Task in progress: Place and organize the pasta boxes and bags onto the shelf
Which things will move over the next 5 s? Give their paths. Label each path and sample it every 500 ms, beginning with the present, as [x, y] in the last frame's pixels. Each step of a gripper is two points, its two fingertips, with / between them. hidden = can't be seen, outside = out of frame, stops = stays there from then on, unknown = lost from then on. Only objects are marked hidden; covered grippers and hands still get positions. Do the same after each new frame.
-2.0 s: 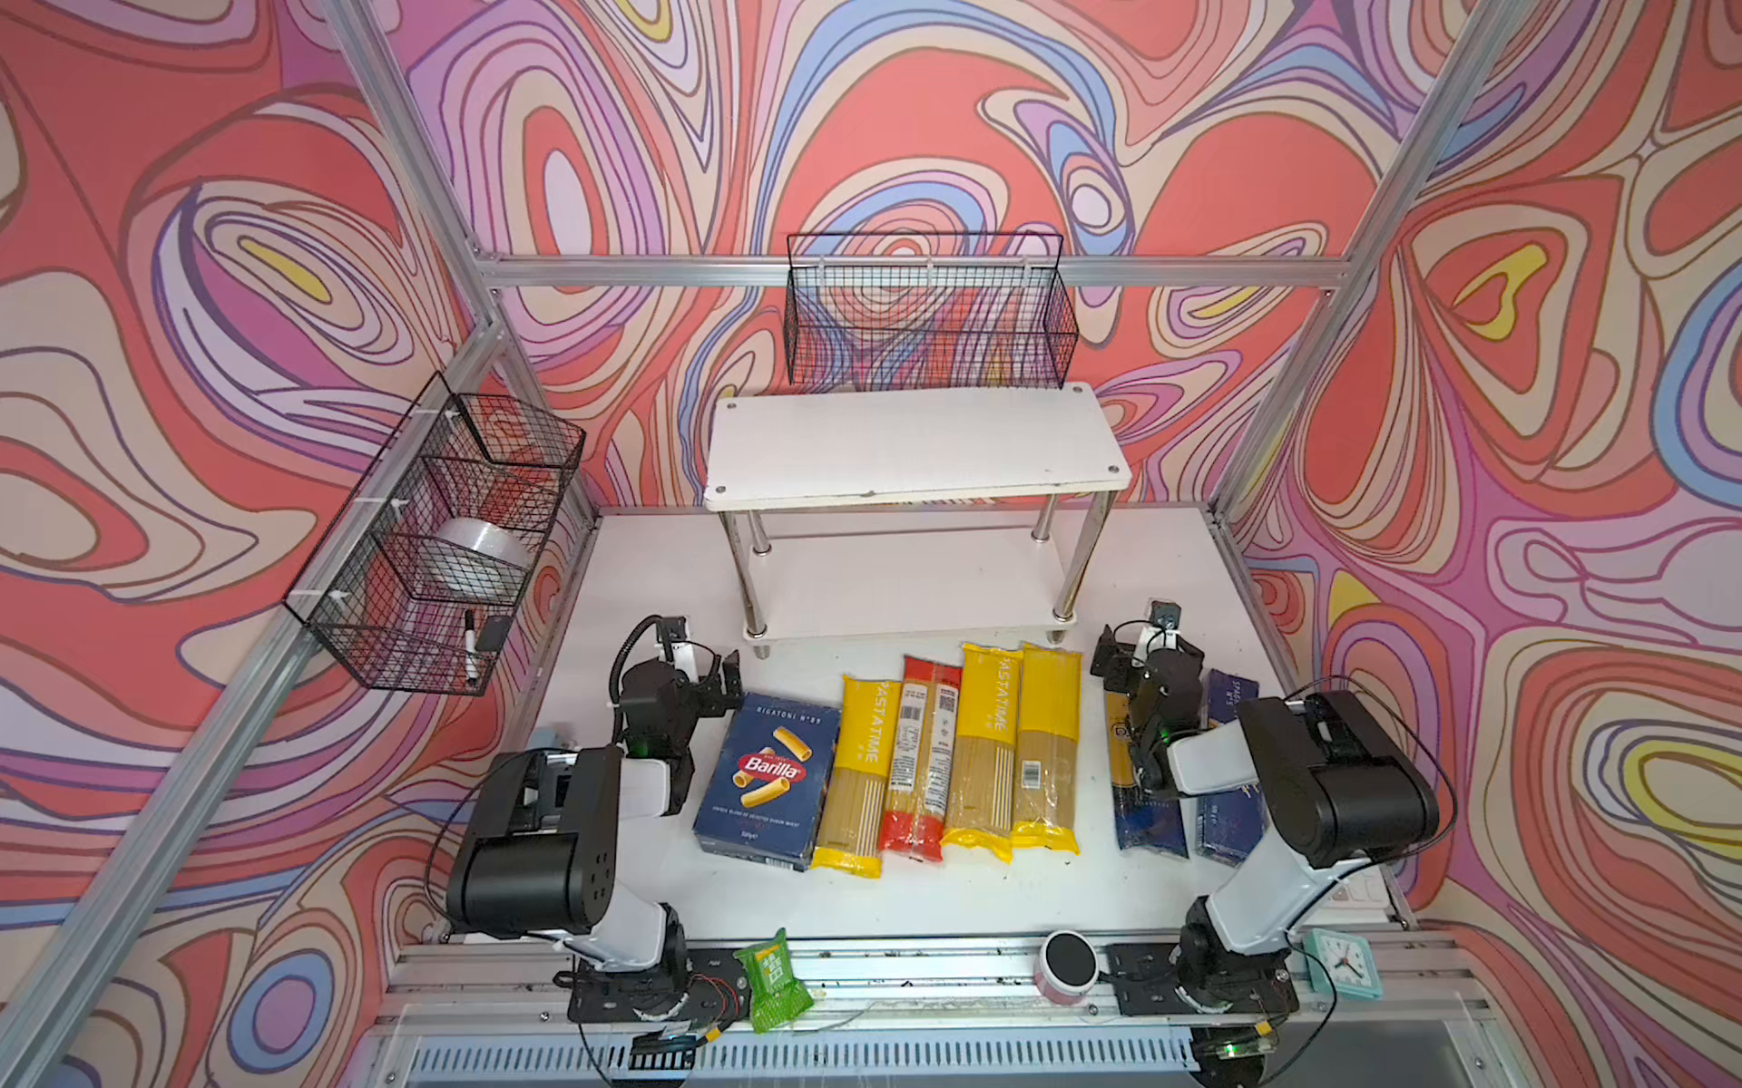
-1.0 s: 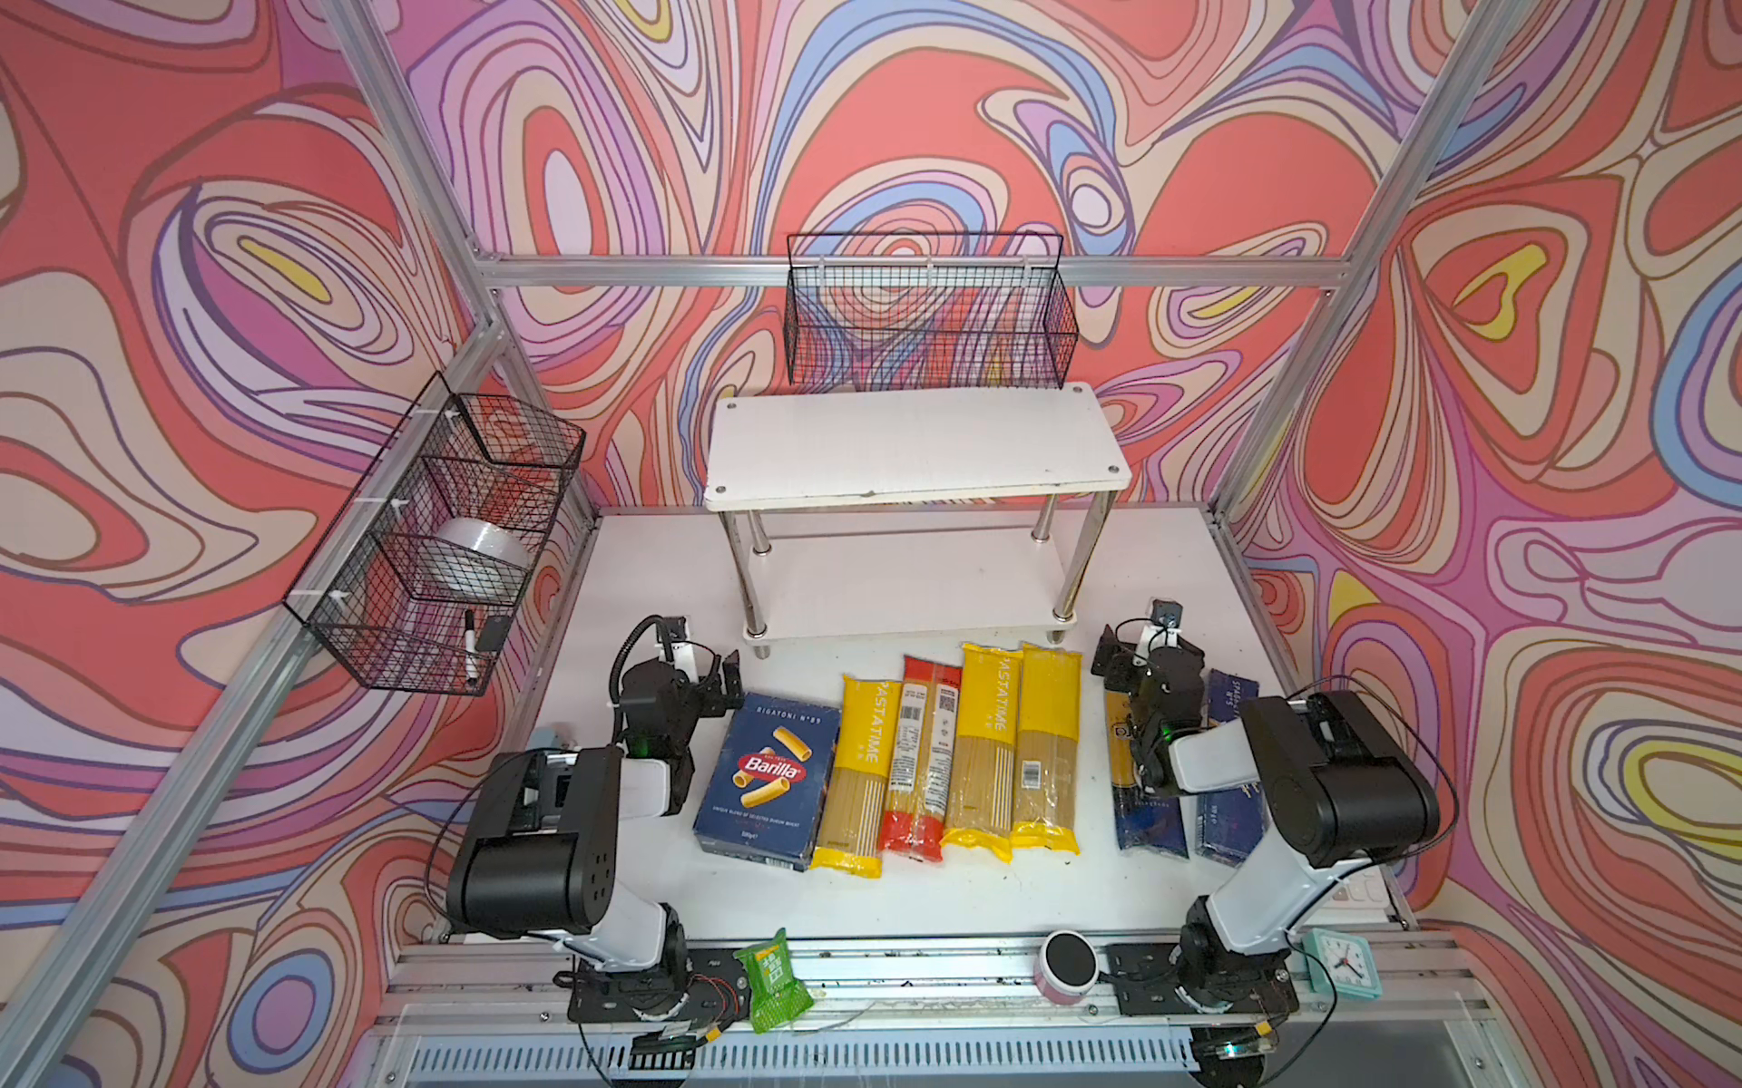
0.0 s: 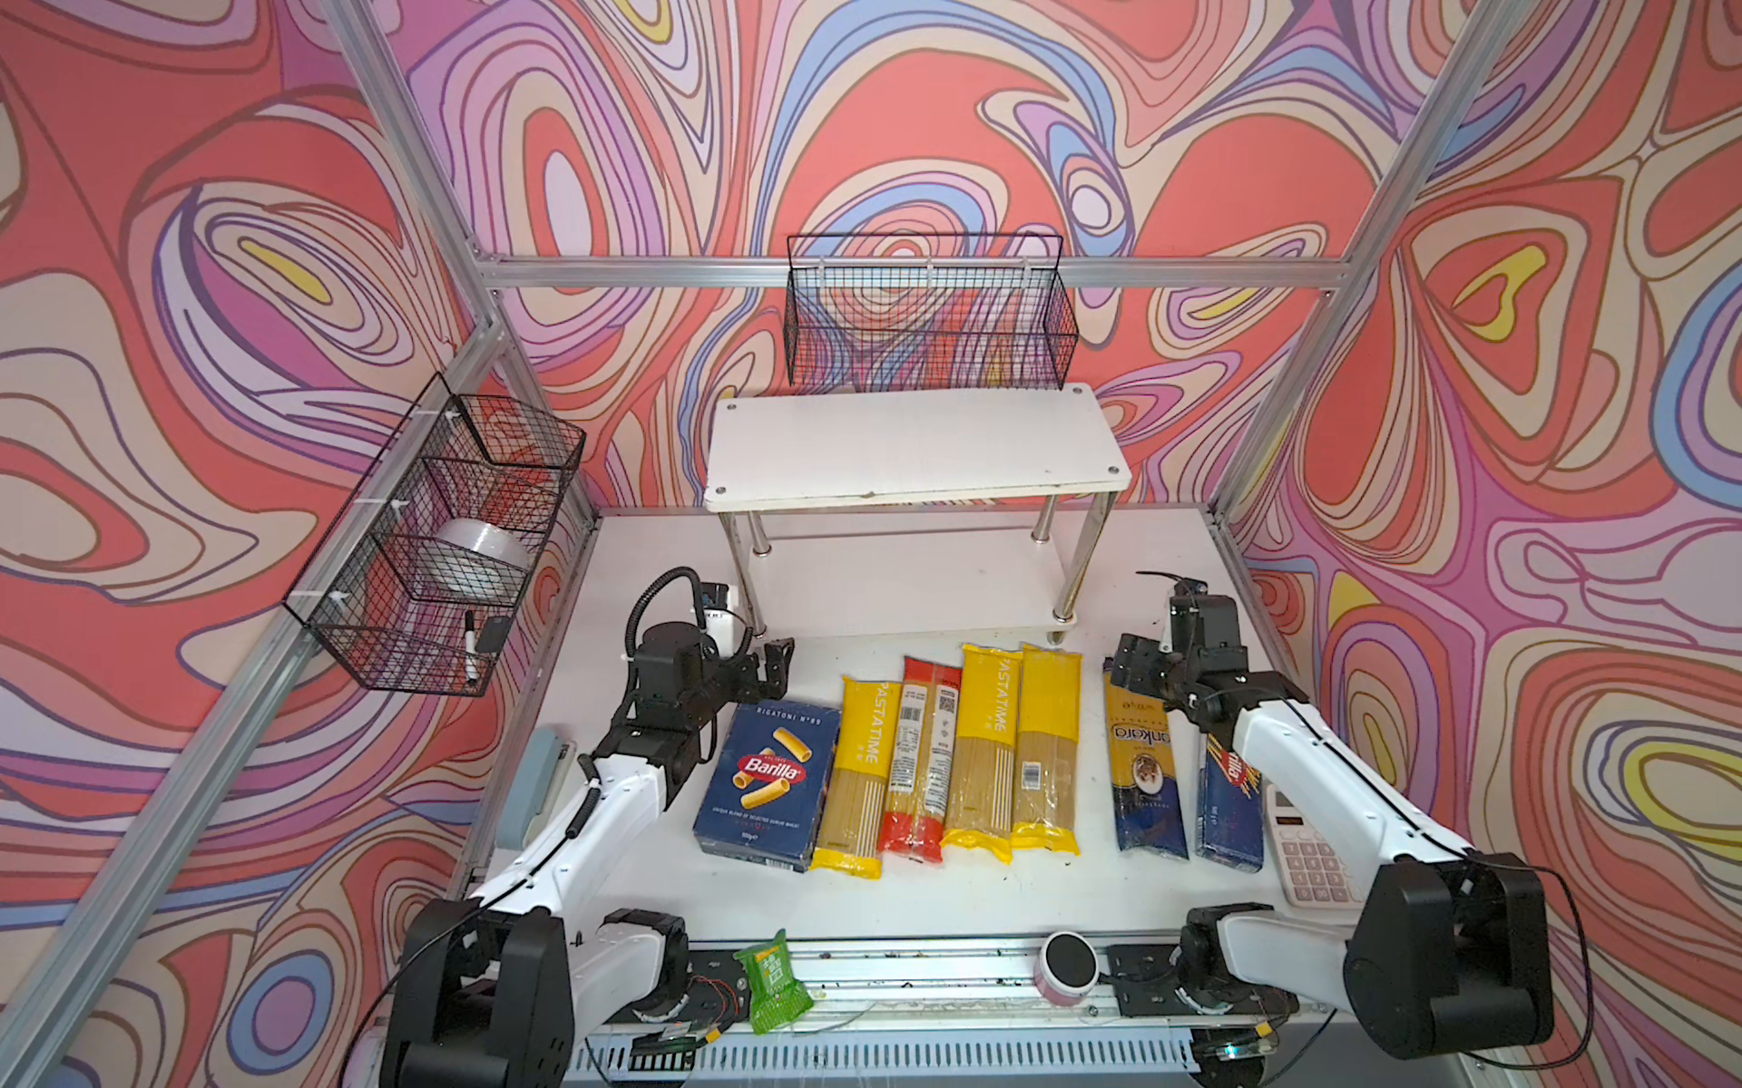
blue and yellow spaghetti bag: [1143, 759] [1143, 759] [1143, 759] [1132, 759] [1120, 762] [1108, 764] [1108, 764] [1108, 764] [1105, 759] stops
robot's left gripper: [729, 635]/[792, 642] [739, 665]/[799, 674] [736, 673]/[797, 685] stops
robot's right gripper: [1118, 656]/[1174, 670] [1115, 709]/[1171, 728] [1100, 726]/[1154, 748] [1077, 726]/[1131, 746] [1091, 734]/[1150, 755] [1068, 747]/[1126, 767] [1079, 756]/[1140, 776] [1079, 762]/[1139, 782] [1081, 755]/[1128, 772] stops

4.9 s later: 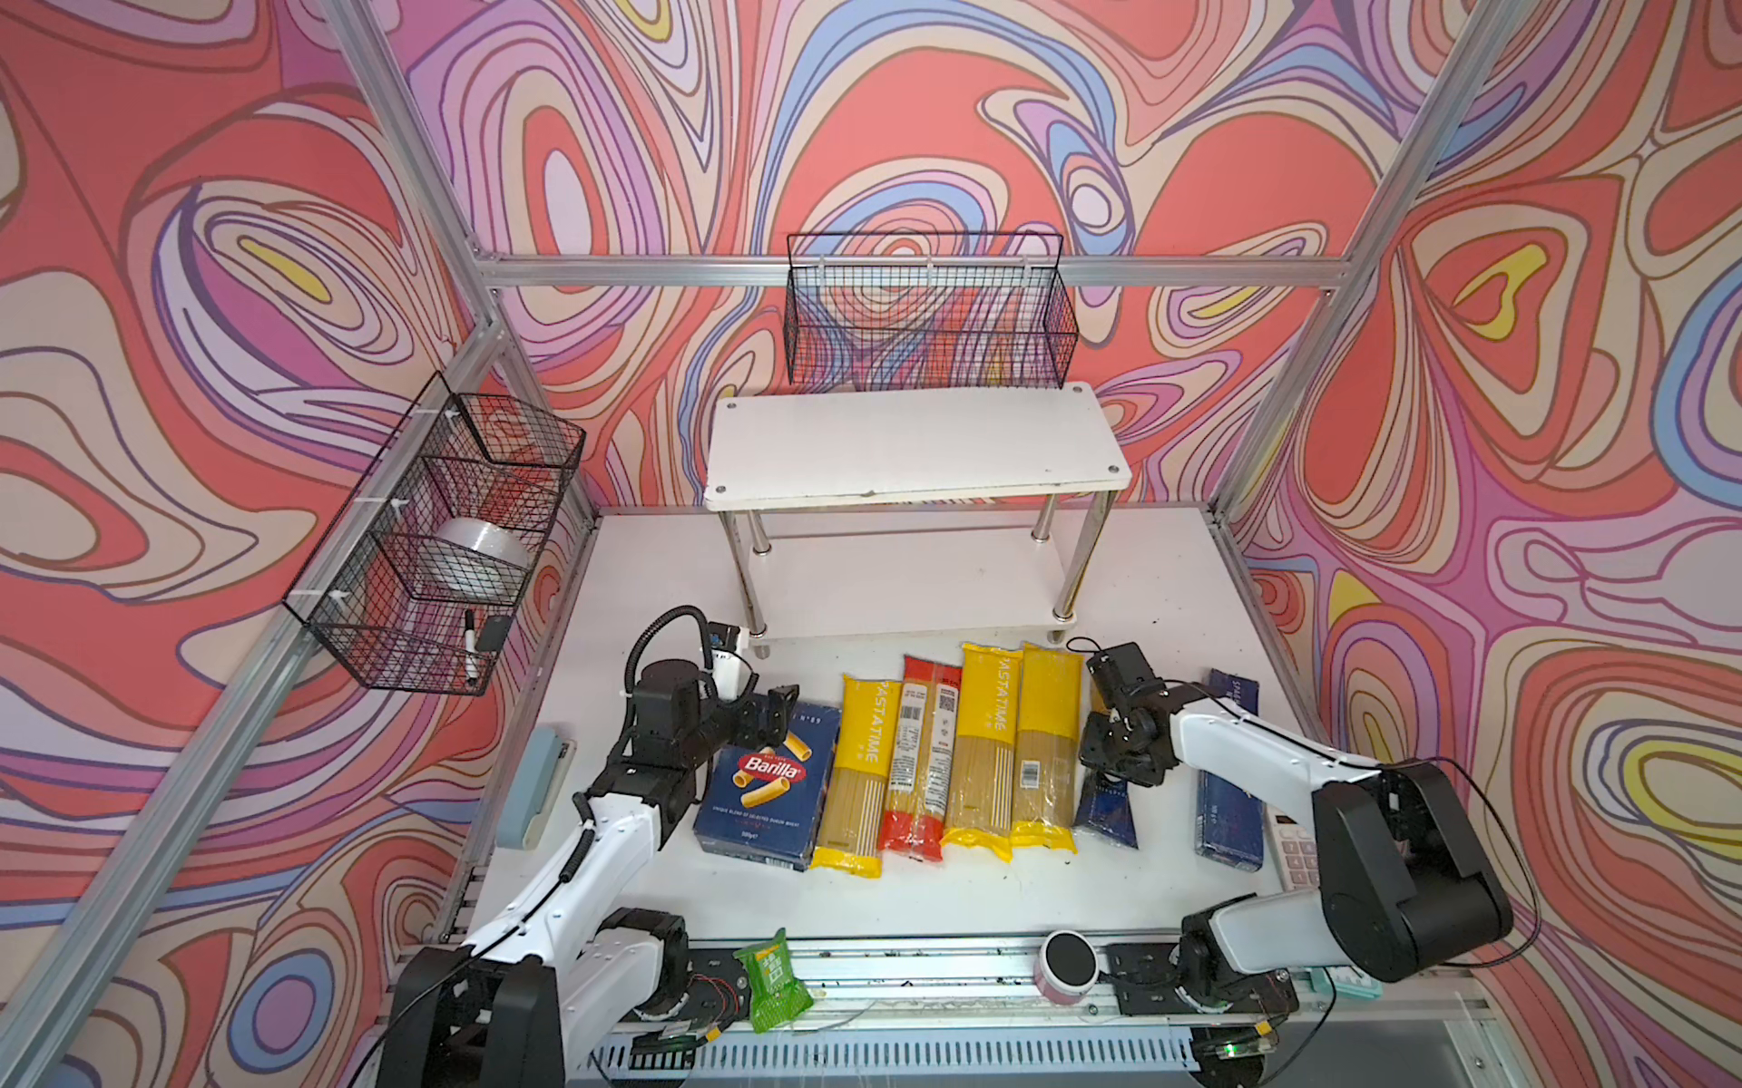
blue and yellow spaghetti bag: [1105, 753] [1111, 738] [1123, 707] [1149, 655] [1159, 572] [1154, 473] [1121, 431] [1109, 409] [1107, 407] [1102, 413] [1095, 428]
robot's right gripper: [1093, 757]/[1120, 767] [1099, 754]/[1122, 761] [1111, 714]/[1130, 721] [1135, 653]/[1154, 658] [1160, 580]/[1179, 583] [1135, 488]/[1153, 492] [1096, 432]/[1113, 436] [1096, 423]/[1112, 427] [1088, 416]/[1102, 422] stops

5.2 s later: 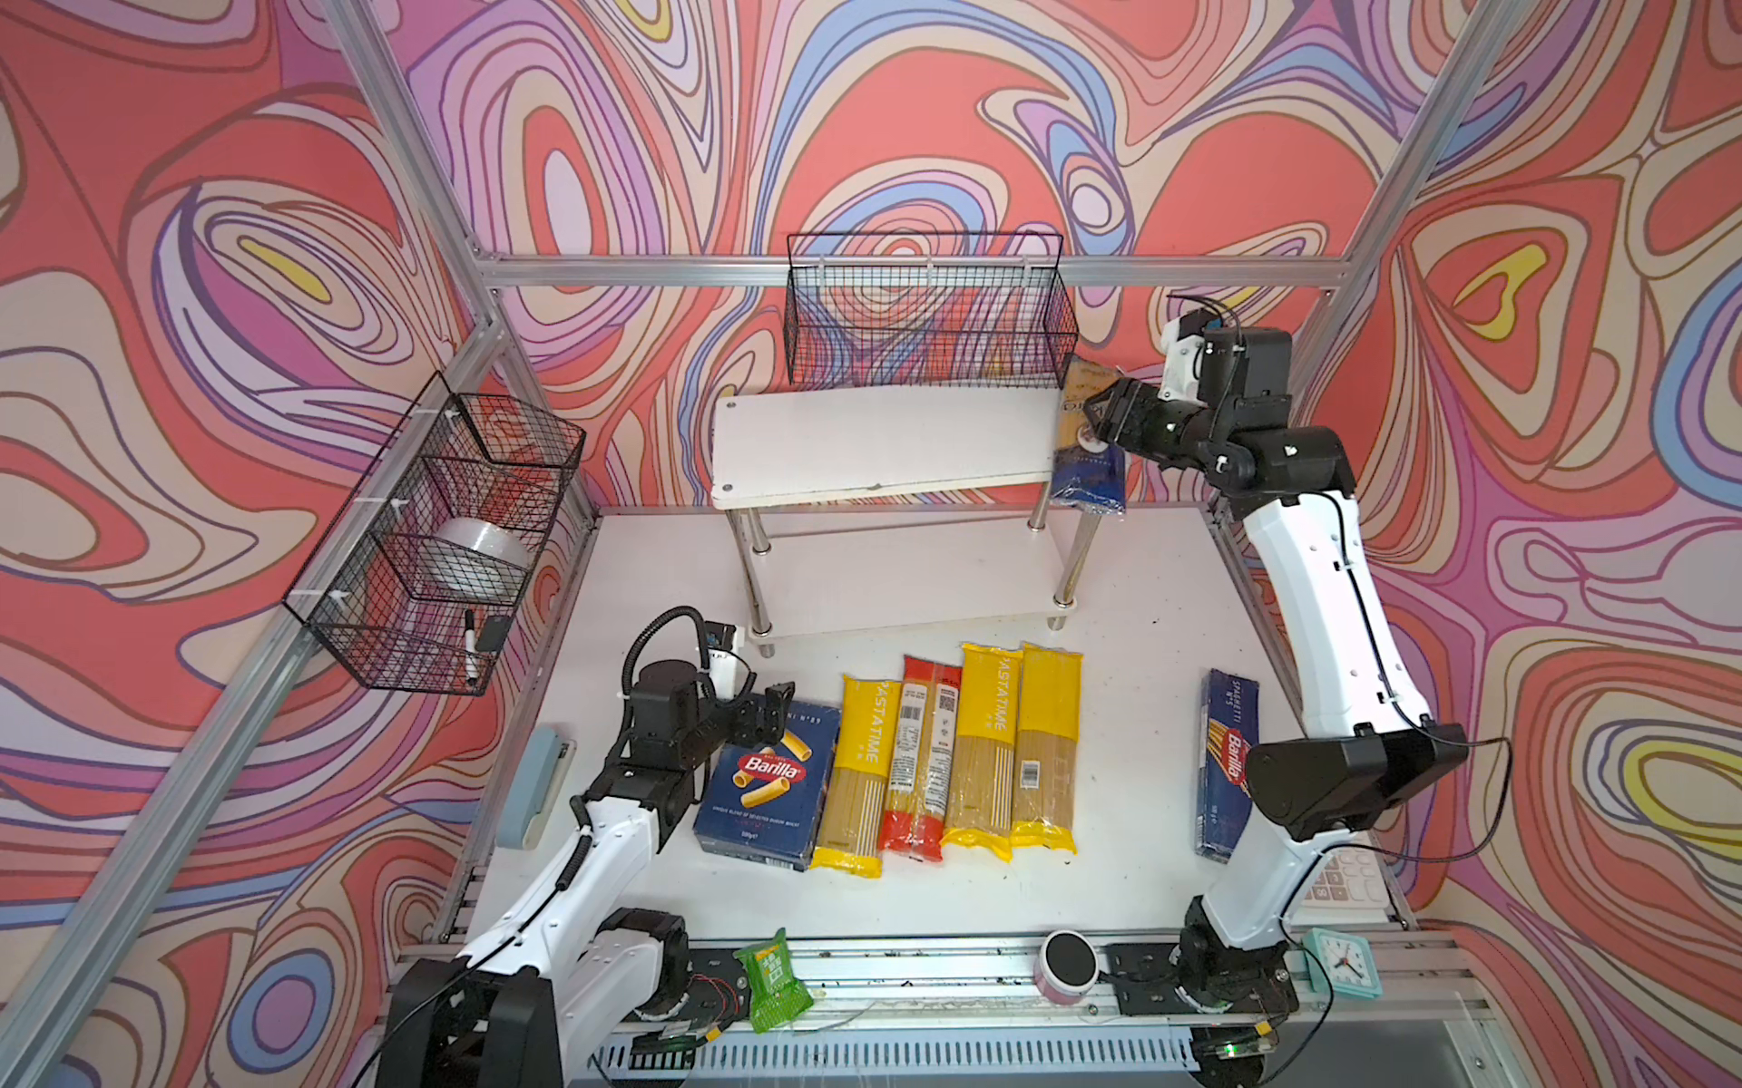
blue and yellow spaghetti bag: [1092, 435] [1092, 435] [1092, 435] [1092, 435] [1092, 435] [1093, 434] [1094, 432] [1102, 441] [1114, 456] stops
robot's right gripper: [1089, 404]/[1126, 419] [1133, 454]/[1176, 470] [1127, 546]/[1168, 557] [1085, 567]/[1122, 569] [1073, 534]/[1107, 533] [1067, 530]/[1092, 532] [1072, 527]/[1080, 527] [1078, 532]/[1086, 532] [1097, 557]/[1105, 558] [1124, 597]/[1153, 605] [1173, 557]/[1206, 570]

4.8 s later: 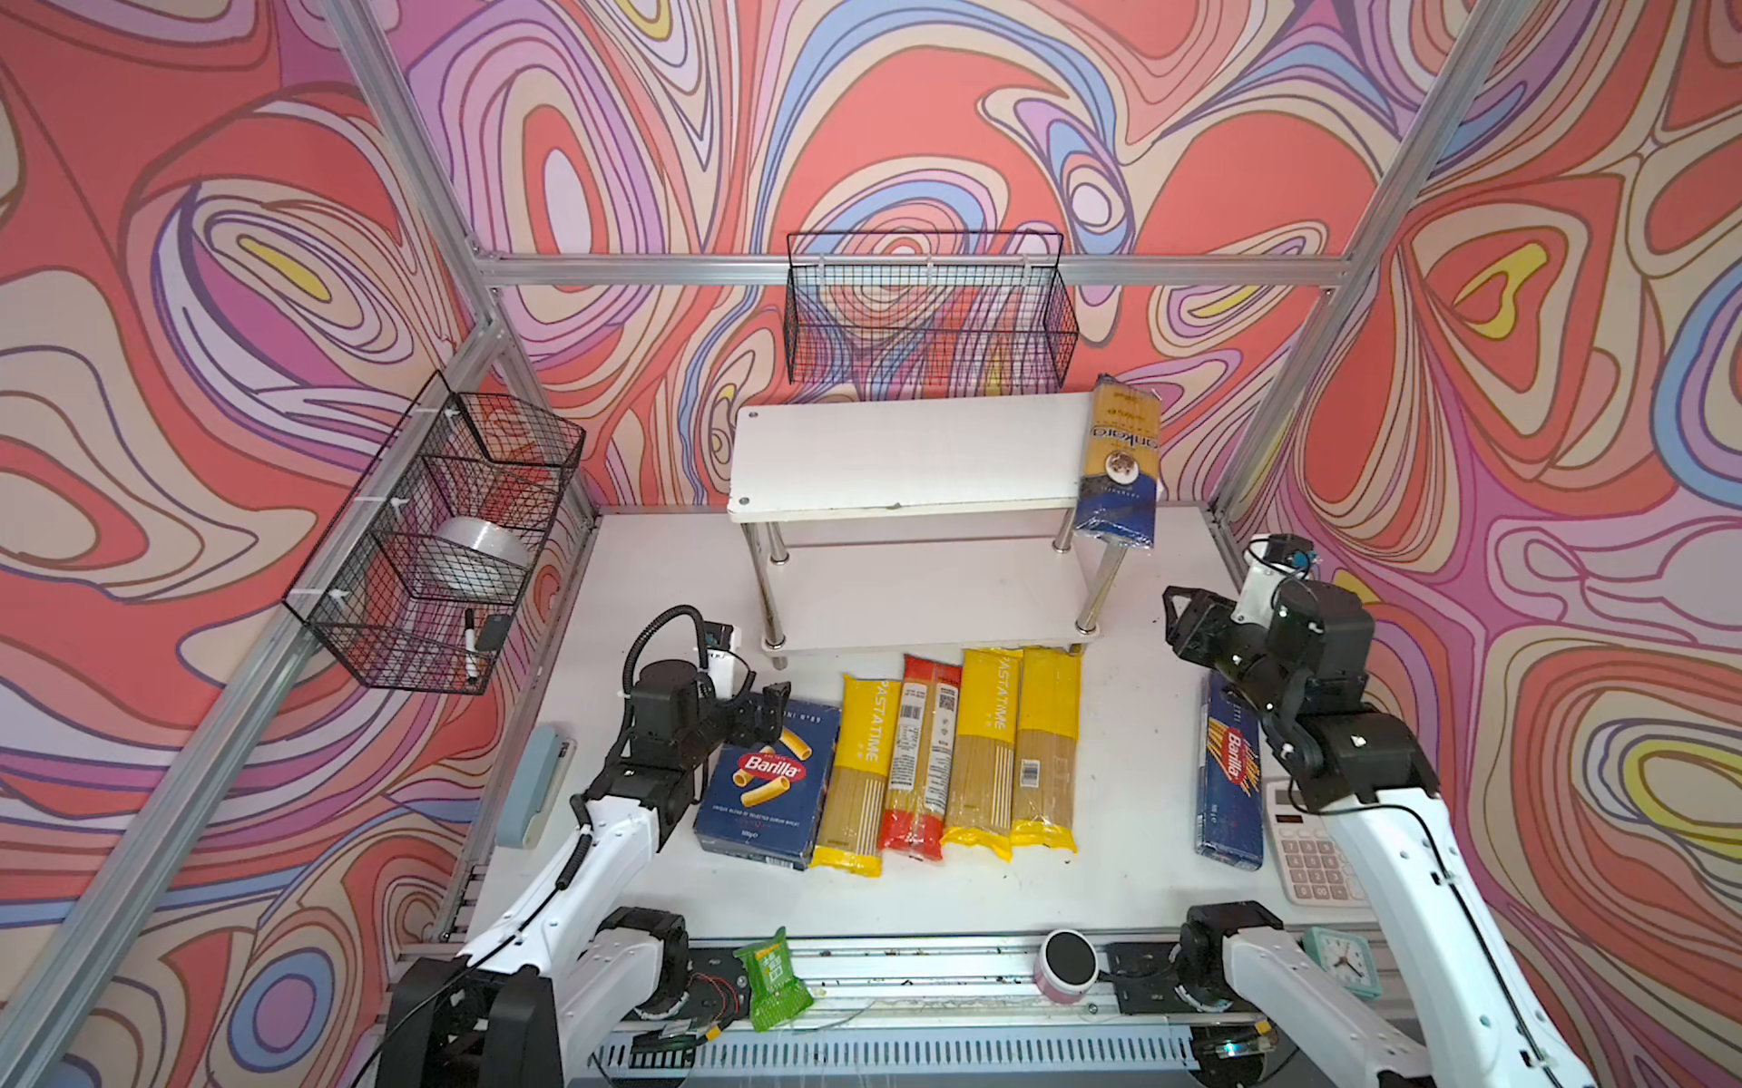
robot's left gripper: [724, 674]/[788, 687] [722, 671]/[787, 684] [722, 672]/[787, 685] [722, 672]/[787, 685] [722, 672]/[787, 685] [722, 671]/[786, 684] [722, 672]/[786, 685] [760, 670]/[816, 687] [802, 687]/[852, 713] [814, 693]/[861, 721] [816, 693]/[863, 722]
robot's right gripper: [1167, 592]/[1200, 604] [1135, 535]/[1164, 551] [1121, 508]/[1144, 524] [1118, 508]/[1131, 519] [1133, 518]/[1134, 519] [1116, 501]/[1131, 511] [1165, 532]/[1193, 545] [1173, 620]/[1224, 644] [1193, 668]/[1245, 702] [1211, 698]/[1253, 739] [1201, 699]/[1240, 741]

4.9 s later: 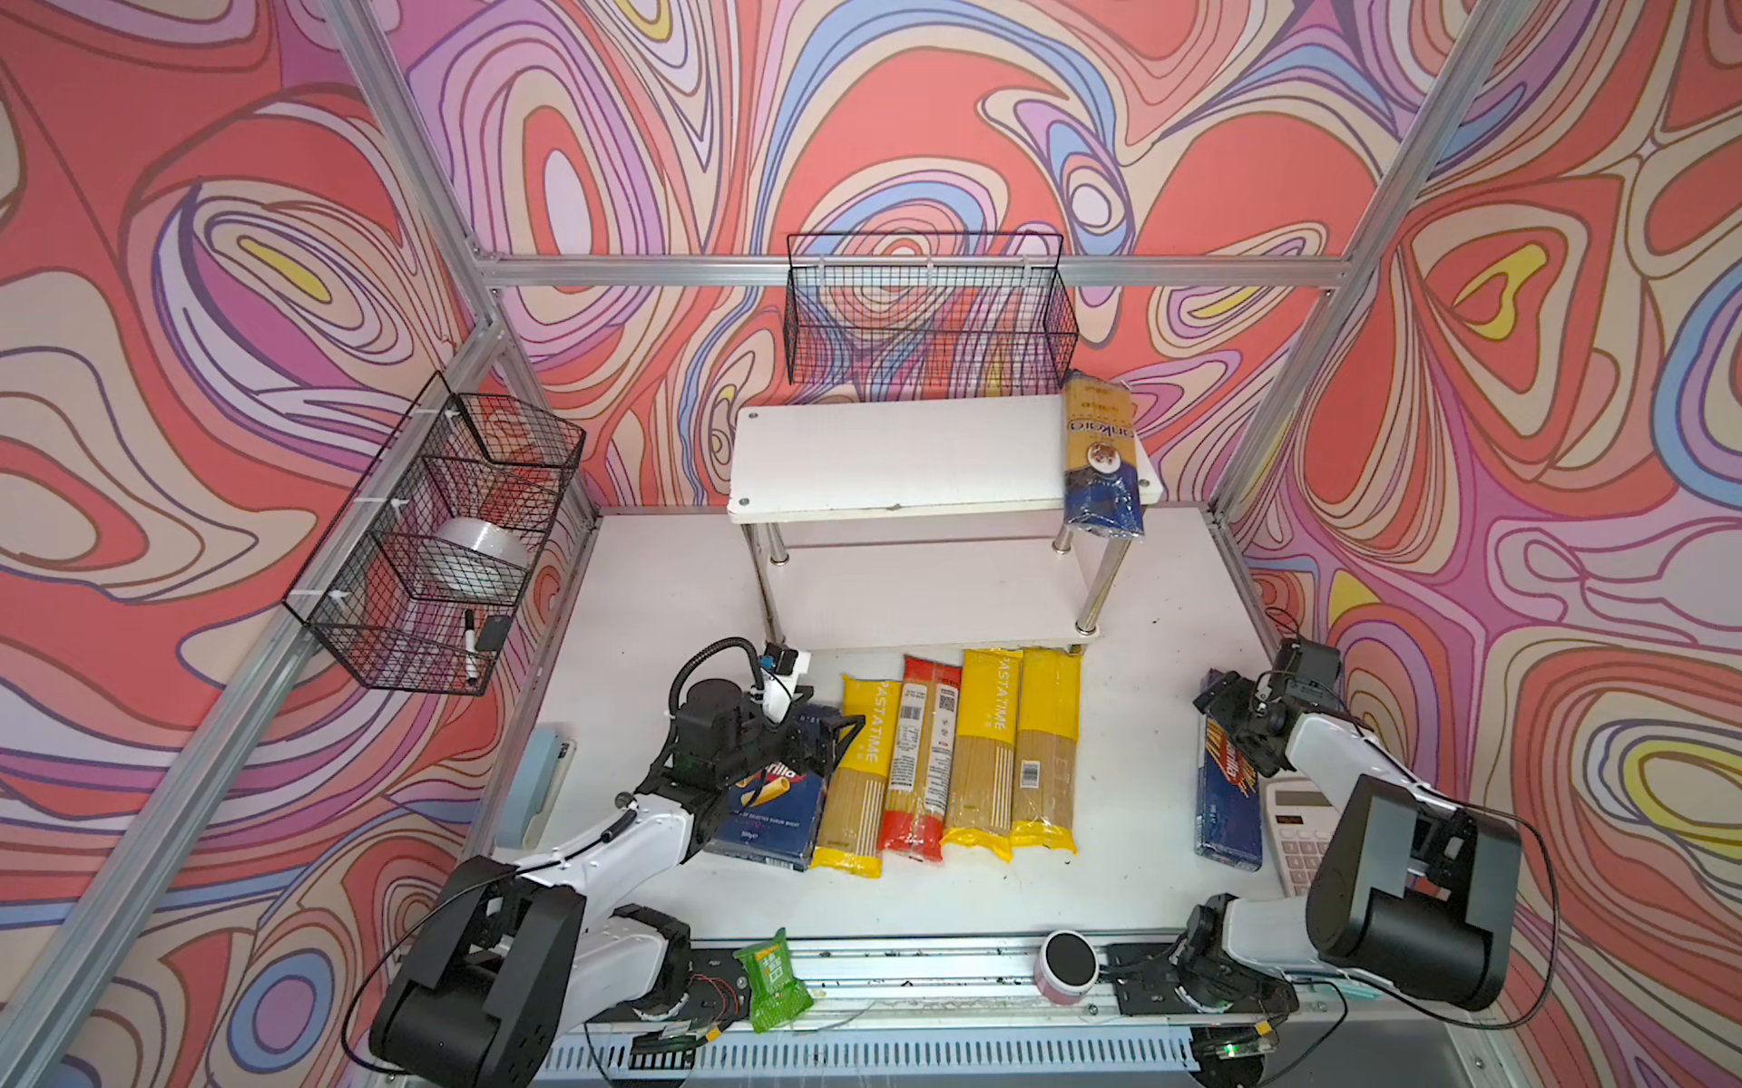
narrow blue Barilla spaghetti box: [1230, 767] [1192, 767] [1169, 772] [1153, 780] [1133, 786] [1124, 788] [1116, 788] [1116, 786] [1117, 780] [1124, 749] [1131, 718]
robot's right gripper: [1203, 700]/[1243, 742] [1166, 692]/[1199, 733] [1146, 698]/[1187, 740] [1128, 723]/[1163, 766] [1100, 733]/[1146, 768] [1108, 758]/[1157, 795] [1090, 769]/[1145, 804] [1084, 778]/[1142, 803] [1089, 781]/[1135, 801] [1099, 775]/[1127, 787] [1107, 730]/[1131, 741]

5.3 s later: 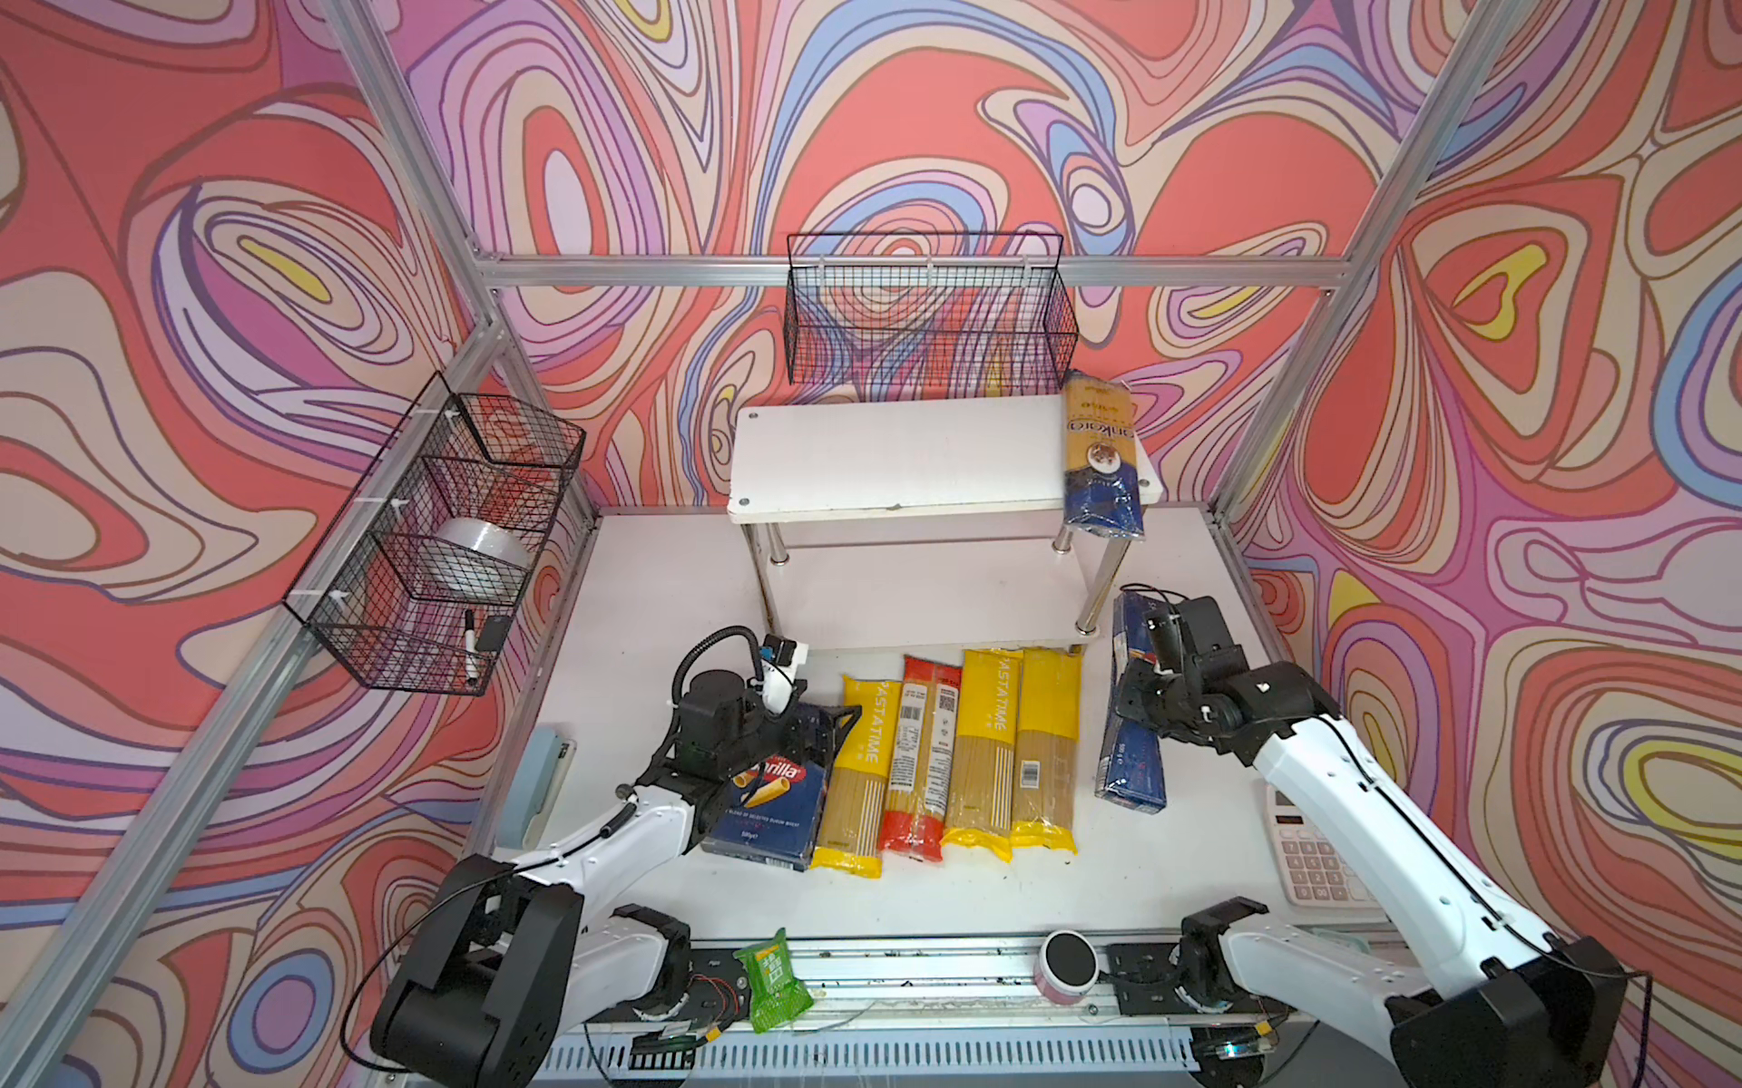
narrow blue Barilla spaghetti box: [1135, 699] [1159, 658] [1192, 607] [1203, 536] [1138, 473] [1048, 441] [1040, 441] [1026, 461] stops
robot's right gripper: [1122, 694]/[1145, 704] [1145, 652]/[1167, 660] [1177, 603]/[1200, 609] [1183, 535]/[1207, 539] [1119, 475]/[1139, 478] [1035, 444]/[1053, 446] [1024, 443]/[1042, 445] [1011, 427]/[1043, 431] [1039, 427]/[1074, 428] [1064, 532]/[1082, 527] [1043, 549]/[1055, 545]

